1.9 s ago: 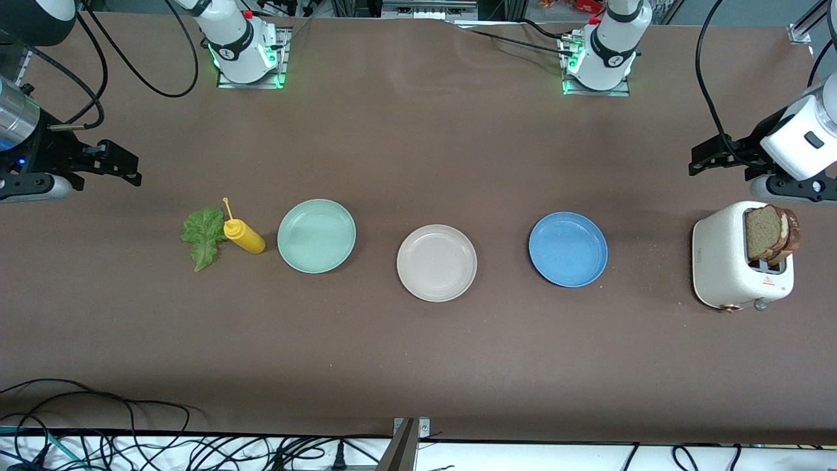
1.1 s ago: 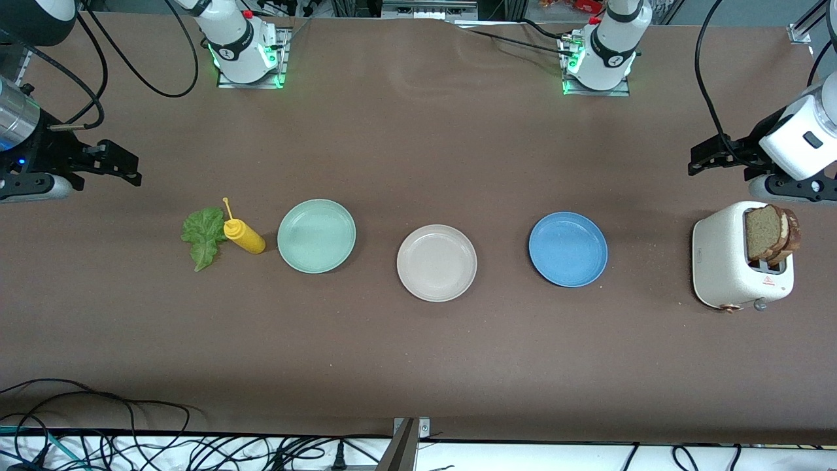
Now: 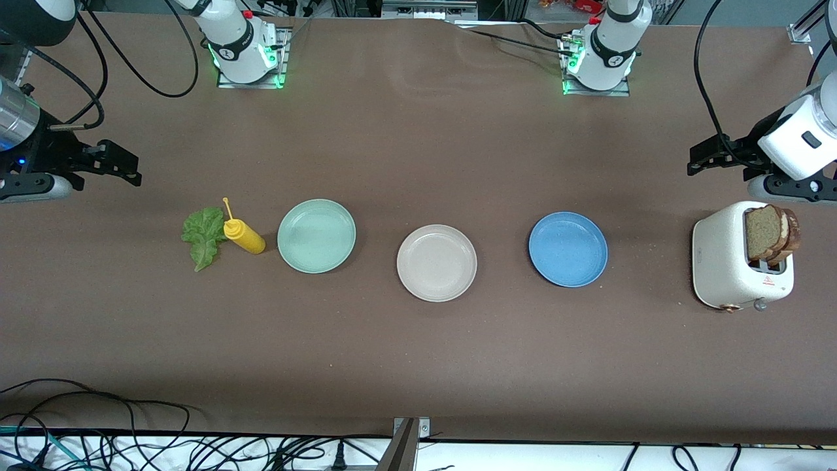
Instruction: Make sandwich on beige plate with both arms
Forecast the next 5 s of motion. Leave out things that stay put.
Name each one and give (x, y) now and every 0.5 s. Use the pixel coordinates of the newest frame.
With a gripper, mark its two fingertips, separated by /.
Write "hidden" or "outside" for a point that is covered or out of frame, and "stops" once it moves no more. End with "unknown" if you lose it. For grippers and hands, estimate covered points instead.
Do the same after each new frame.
robot's right gripper: (84, 185)/(137, 181) (84, 185)/(137, 181) (84, 185)/(137, 181) (84, 185)/(137, 181) (84, 185)/(137, 181) (84, 185)/(137, 181) (84, 185)/(137, 181) (103, 176)/(155, 170) (113, 174)/(164, 166) stops

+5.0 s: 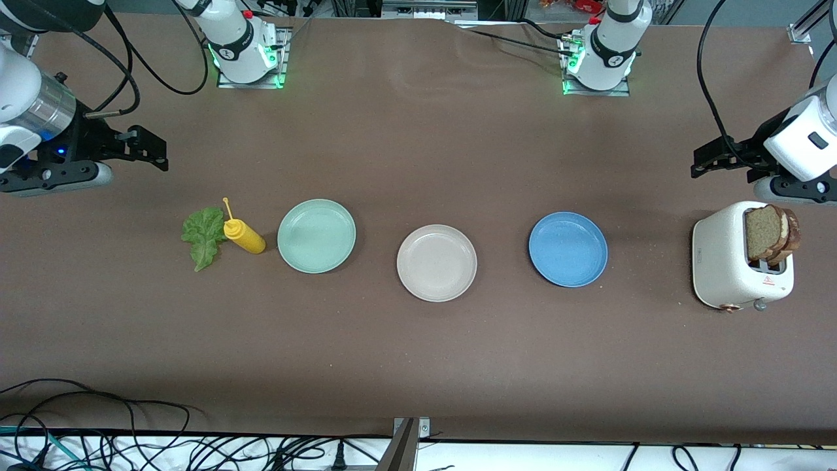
robot's left gripper: (694, 172)/(746, 177) (694, 172)/(746, 177) (693, 175)/(745, 180) (693, 175)/(745, 180) (692, 175)/(744, 180) (692, 175)/(744, 180) (682, 192)/(730, 196) (722, 196)/(777, 200) (761, 221)/(813, 234) (746, 231)/(791, 247) (750, 228)/(794, 243)
robot's right gripper: (111, 174)/(163, 167) (83, 175)/(134, 172) (112, 170)/(164, 163) (86, 170)/(137, 167) (87, 170)/(138, 167) stops

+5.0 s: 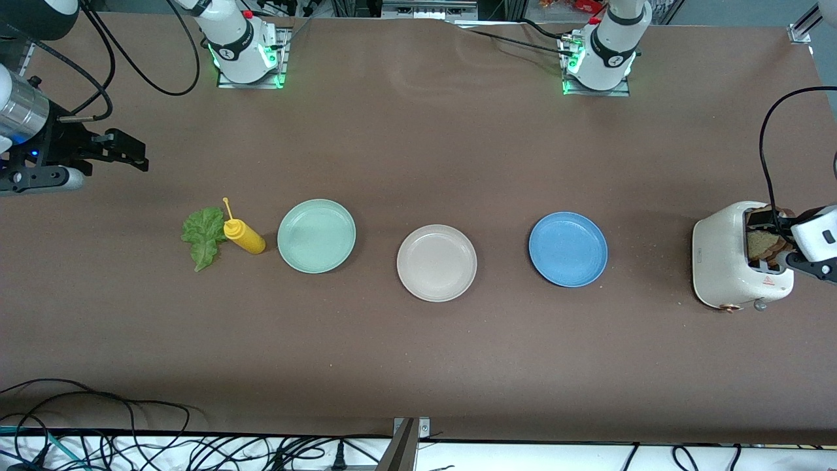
light brown bread slice: (762, 234) (762, 234) (762, 234) (762, 234) (762, 234) (761, 234) (747, 234) (718, 237) (689, 240) (586, 224) (504, 212)
robot's left gripper: (750, 228)/(794, 243) (745, 227)/(787, 240) (739, 227)/(780, 239) (731, 226)/(771, 237) (743, 225)/(773, 232) (759, 227)/(765, 228) (774, 231)/(780, 233) (792, 232)/(797, 233) (720, 222)/(725, 225) (599, 212)/(603, 214) (513, 207)/(515, 209)

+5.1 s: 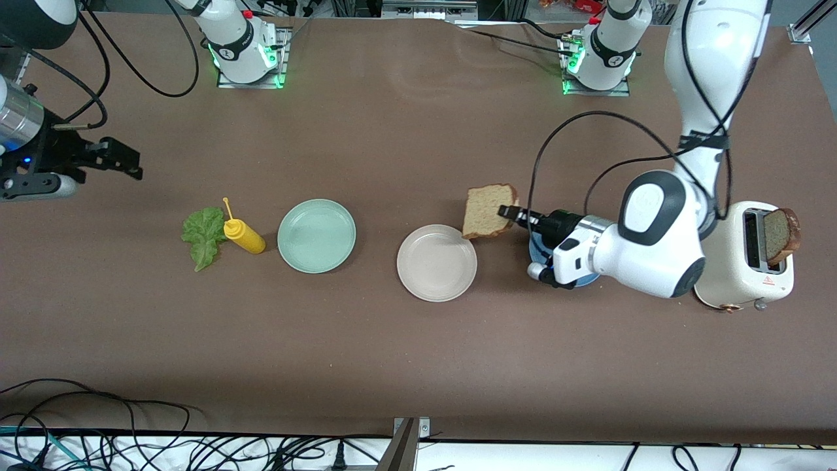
light brown bread slice: (489, 211) (451, 231) (433, 241) (434, 248) (437, 255) (440, 262) stops
green lettuce leaf: (204, 235) (204, 235) (204, 235) (204, 235) (204, 235) (204, 235) (204, 235) (204, 234) (188, 237) (181, 234) (218, 218)
robot's left gripper: (499, 209)/(502, 210) (451, 229)/(453, 229) (439, 239)/(441, 240) (440, 243)/(443, 244) (440, 258)/(456, 261) (464, 272)/(489, 277) (505, 275)/(535, 285) (565, 278)/(599, 287) (614, 283)/(654, 293) (628, 285)/(669, 293) (631, 285)/(672, 293)
robot's right gripper: (85, 179)/(137, 176) (87, 196)/(140, 193) (96, 205)/(147, 203) (107, 212)/(155, 209) (127, 227)/(171, 226) (146, 227)/(186, 226) (171, 241)/(205, 240) (190, 239)/(201, 238) (184, 248)/(186, 248) (149, 239)/(151, 239) (170, 226)/(172, 227)

